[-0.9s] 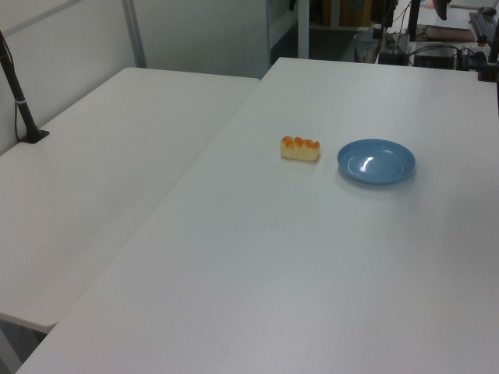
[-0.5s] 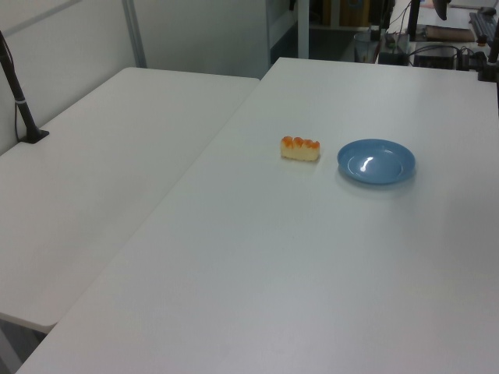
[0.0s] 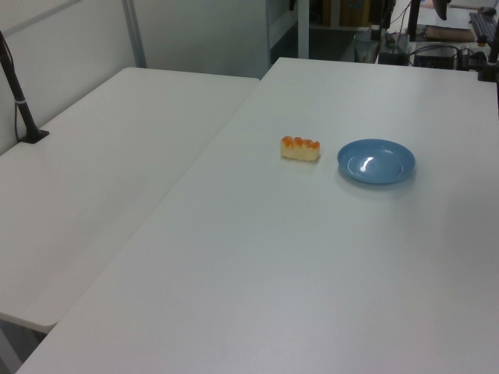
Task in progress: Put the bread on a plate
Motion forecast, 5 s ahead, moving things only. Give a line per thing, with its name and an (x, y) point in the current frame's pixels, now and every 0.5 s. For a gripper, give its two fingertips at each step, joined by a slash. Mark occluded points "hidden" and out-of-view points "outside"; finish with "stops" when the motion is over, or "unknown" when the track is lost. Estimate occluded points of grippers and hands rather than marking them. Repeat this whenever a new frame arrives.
yellow bread with orange top: (300, 149) (300, 149) (300, 149) (300, 149) (300, 149) (300, 150) (306, 136) (330, 122) (364, 126) (379, 161) (384, 164)
gripper: (385, 28)/(376, 40) (385, 28)/(375, 40) (364, 36)/(354, 49) (328, 75)/(317, 88) (307, 119)/(297, 134) (306, 143)/(297, 159) (302, 146)/(297, 156) (336, 112)/(331, 122) (368, 121)/(365, 131) (377, 143)/(373, 155) (370, 128)/(365, 143)

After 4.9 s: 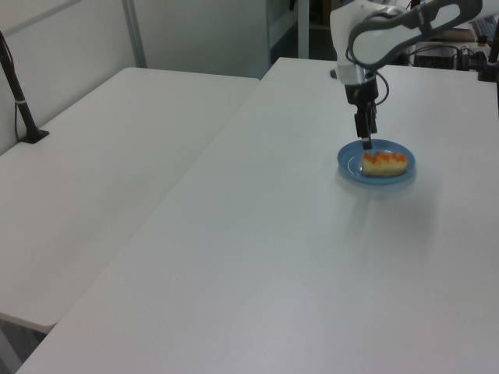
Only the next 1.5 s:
gripper: (374, 135)/(370, 150) (358, 78)/(348, 91) (365, 55)/(355, 67) (371, 54)/(360, 67)

